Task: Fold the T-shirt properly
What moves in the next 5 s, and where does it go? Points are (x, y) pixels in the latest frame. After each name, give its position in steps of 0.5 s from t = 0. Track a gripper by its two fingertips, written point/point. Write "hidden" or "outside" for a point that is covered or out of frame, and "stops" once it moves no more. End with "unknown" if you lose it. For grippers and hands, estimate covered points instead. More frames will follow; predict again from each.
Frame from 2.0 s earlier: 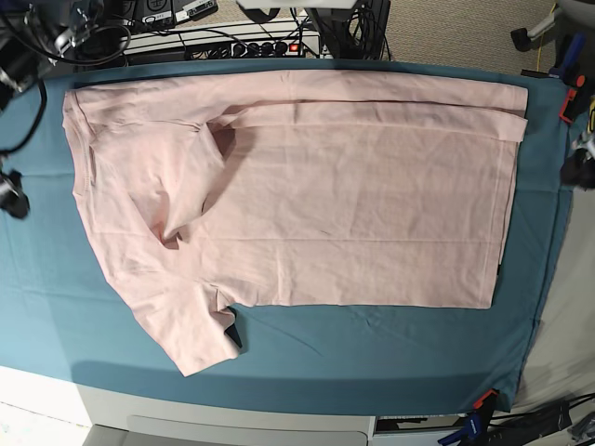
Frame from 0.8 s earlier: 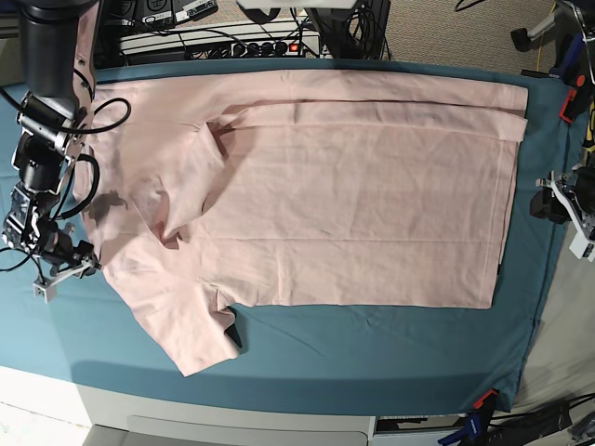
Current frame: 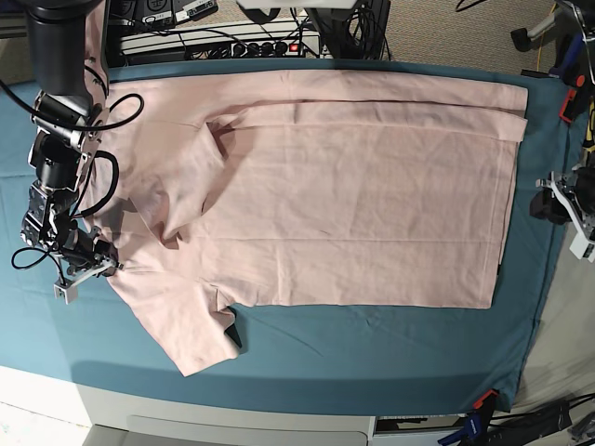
pink T-shirt: (286, 197) (286, 197) (286, 197) (286, 197) (286, 197) (286, 197) (287, 197) (288, 196) (289, 192) (284, 182) (280, 170)
robot's left gripper: (551, 224)/(535, 219) (545, 280)/(532, 285) (496, 290)/(482, 295) (509, 281)/(493, 286) (488, 283)/(474, 288) (487, 291)/(480, 294) (483, 302)/(482, 303) (490, 300)/(489, 300) (510, 293)/(509, 293) (516, 251)/(516, 251) (514, 230)/(513, 230)
robot's right gripper: (120, 262)/(118, 261) (119, 263)/(117, 262) (119, 262)/(117, 262) (119, 262)/(117, 262) (119, 262)/(117, 262) (119, 262)/(117, 262) (119, 263)/(117, 263) (123, 254)/(122, 254) (125, 242)/(123, 242) (124, 245)/(122, 245) (90, 228)/(88, 228)

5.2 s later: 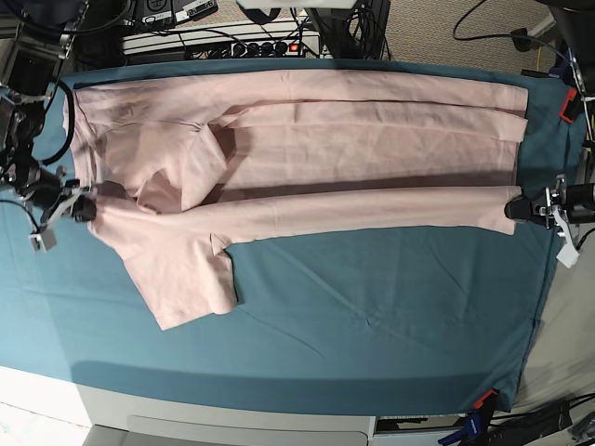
pink T-shirt: (279, 165) (279, 161) (278, 157) (277, 155) (276, 155) (276, 155) (277, 153) (278, 152) (283, 149) (287, 145) (290, 143)
robot's left gripper: (512, 220)/(511, 220) (515, 208)/(514, 208) (519, 191)/(518, 191) (524, 191)/(523, 191) (546, 208)/(535, 210) (544, 238)/(533, 240) (544, 238)/(533, 240) (544, 238)/(533, 240) (544, 240)/(533, 242) (544, 239)/(533, 241) (583, 236)/(571, 239)
robot's right gripper: (97, 207)/(95, 208) (106, 174)/(105, 174) (100, 167)/(98, 168) (93, 169)/(91, 169) (74, 195)/(55, 198) (125, 259)/(109, 256) (161, 256)/(147, 251) (157, 248)/(157, 248) (197, 148)/(196, 149) (207, 107)/(201, 111) (238, 113)/(228, 125)

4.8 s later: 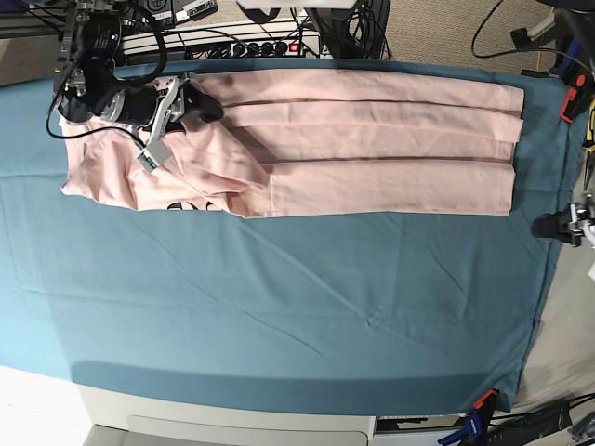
robot's left gripper: (548, 237)/(537, 239) outside (587, 188)/(574, 192) (542, 161)/(529, 162) (508, 167)/(497, 168) (501, 160)/(491, 161) (495, 153)/(484, 151) (473, 160)/(463, 158) (494, 175)/(484, 175) (491, 169)/(484, 169) (487, 168)/(486, 168)
robot's right gripper: (219, 105)/(208, 114) (240, 116)/(229, 131) (140, 159)/(123, 166) (135, 159)/(118, 163) (138, 152)/(121, 155) (138, 150)/(122, 153) (138, 152)/(121, 155) (146, 150)/(129, 153) stops

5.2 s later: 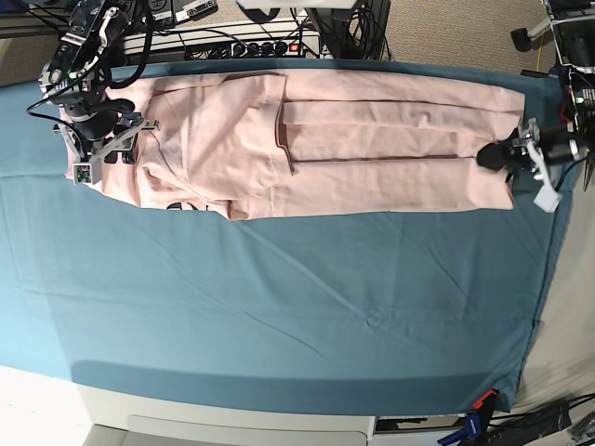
pink T-shirt: (291, 143) (261, 142) (239, 142) (225, 142) stops
robot's left gripper: (485, 169)/(484, 169) (398, 155)/(397, 154) (315, 171)/(314, 169) (265, 178)/(264, 176) (254, 170)/(253, 169) (247, 172)/(246, 171) (231, 176)/(219, 151) (238, 212)/(233, 201) (314, 210)/(313, 210) (270, 201)/(270, 201) (222, 197)/(221, 197)
robot's right gripper: (138, 150)/(121, 150) (113, 148)/(96, 147) (108, 150)/(91, 148) stops

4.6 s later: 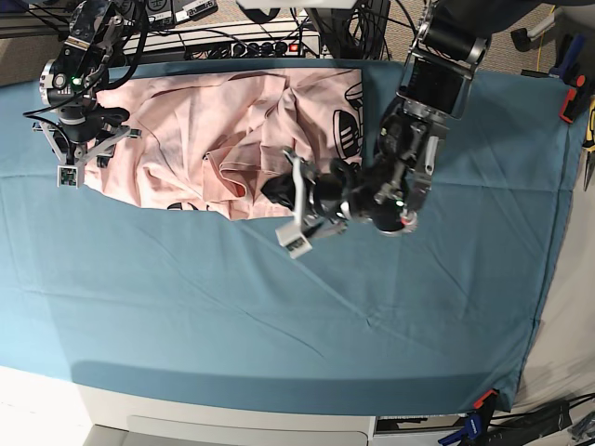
robot's left gripper: (266, 195)/(266, 195) (215, 199)/(215, 199) (323, 213)/(323, 213) (315, 202)/(315, 202) (324, 167)/(323, 167) (306, 162)/(306, 162) (306, 161)/(305, 161) (277, 151)/(277, 151) (228, 116)/(227, 116) (248, 127)/(242, 112) (261, 129)/(255, 114)
robot's right gripper: (109, 154)/(92, 152) (109, 155)/(92, 153) (109, 155)/(92, 154) (109, 155)/(92, 153) (109, 155)/(92, 153) (109, 155)/(92, 154) (109, 155)/(92, 153) (111, 157)/(94, 155) (111, 157)/(94, 155) (63, 157)/(34, 152) (39, 164)/(21, 153)

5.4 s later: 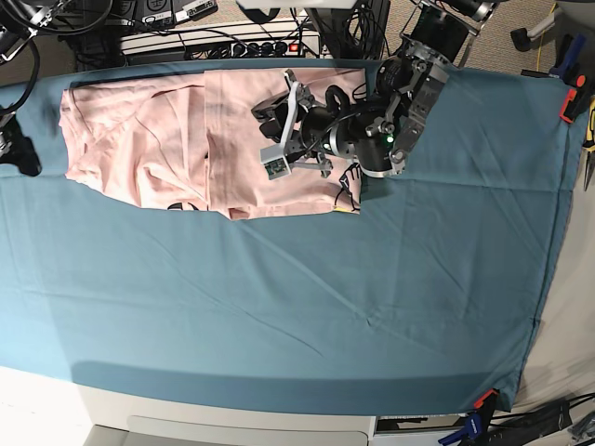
pink T-shirt: (220, 141) (220, 141) (220, 141) (220, 141) (221, 141) (226, 142) (230, 142) (241, 142) (261, 143) (279, 144) (288, 146)
robot's left gripper: (263, 129)/(257, 114) (263, 130)/(257, 114) (263, 130)/(256, 115) (262, 130)/(256, 115) (261, 131)/(255, 116) (261, 131)/(255, 116) (261, 131)/(255, 116) (263, 136)/(257, 121) (313, 181)/(304, 168) (344, 196)/(335, 183) (353, 215)/(343, 202)
robot's right gripper: (45, 165)/(39, 153) (88, 150)/(78, 141) (92, 158)/(84, 148) (92, 157)/(84, 147) (103, 161)/(97, 151) (120, 164)/(115, 155) (128, 164)/(128, 163) (161, 173)/(160, 174) (225, 171)/(224, 171) (301, 165)/(300, 166) (336, 175)/(335, 175)

